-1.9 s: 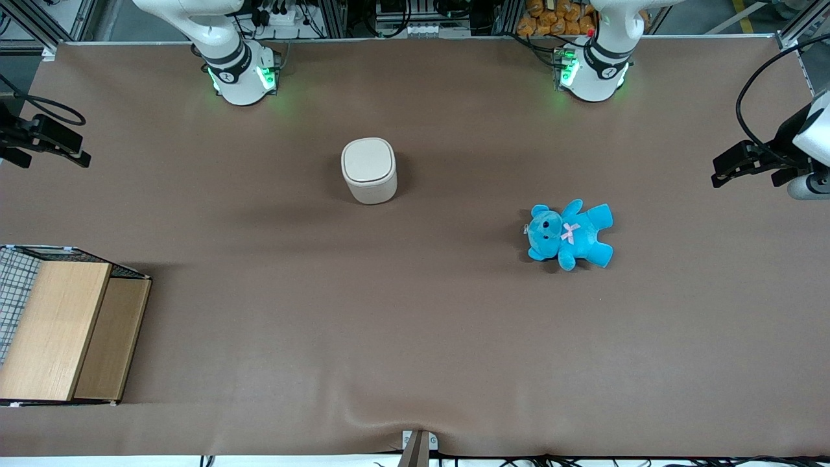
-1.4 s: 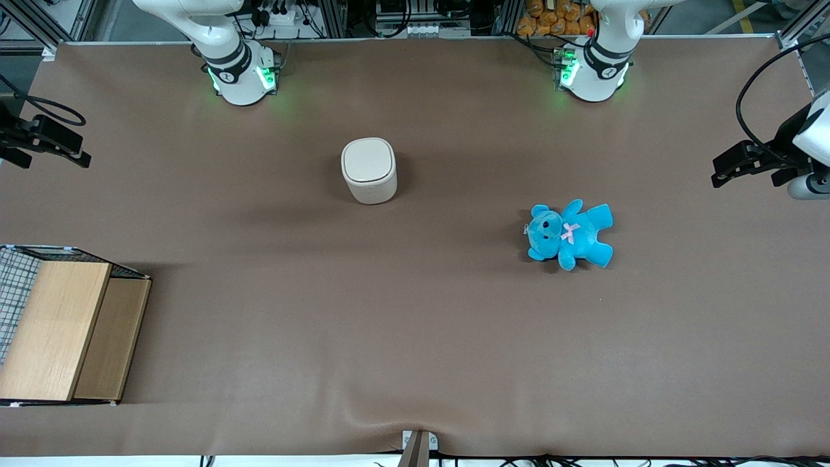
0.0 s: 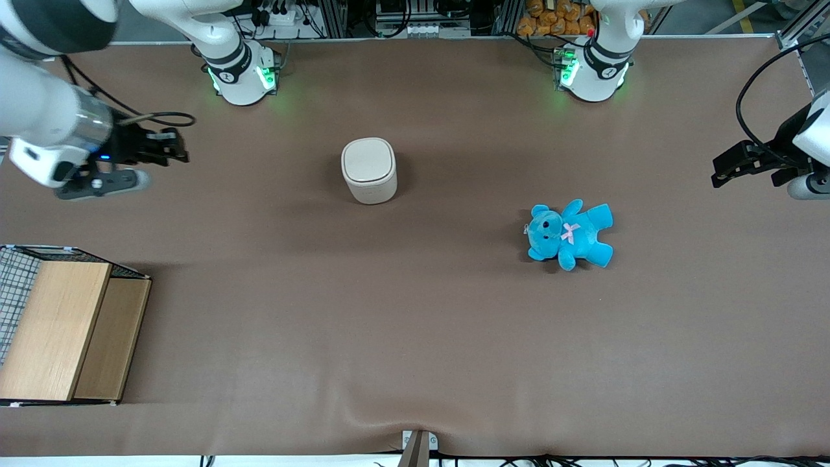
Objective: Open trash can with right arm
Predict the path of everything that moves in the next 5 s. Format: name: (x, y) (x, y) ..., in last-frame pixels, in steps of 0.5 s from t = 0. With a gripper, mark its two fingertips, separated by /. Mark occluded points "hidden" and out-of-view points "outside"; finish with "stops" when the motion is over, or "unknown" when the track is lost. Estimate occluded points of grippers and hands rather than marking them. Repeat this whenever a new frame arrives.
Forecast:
gripper: (167, 161)/(188, 157) (233, 158)/(239, 156) (291, 144)/(292, 143) (328, 147)/(329, 147) (345, 162)/(345, 162) (349, 163)/(349, 163) (352, 161)/(352, 161) (353, 163)/(353, 163) (350, 157)/(350, 157) (362, 150)/(365, 150) (342, 140)/(372, 142)

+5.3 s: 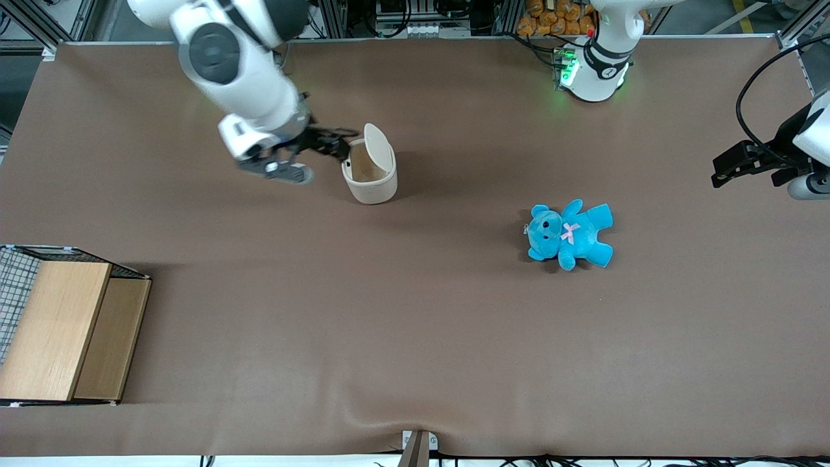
gripper: (303, 150)/(344, 158) (248, 165)/(289, 175) (216, 174)/(257, 183) (177, 165)/(223, 172) (111, 147)/(160, 152) (67, 154)/(119, 156) (41, 159)/(95, 161) stops

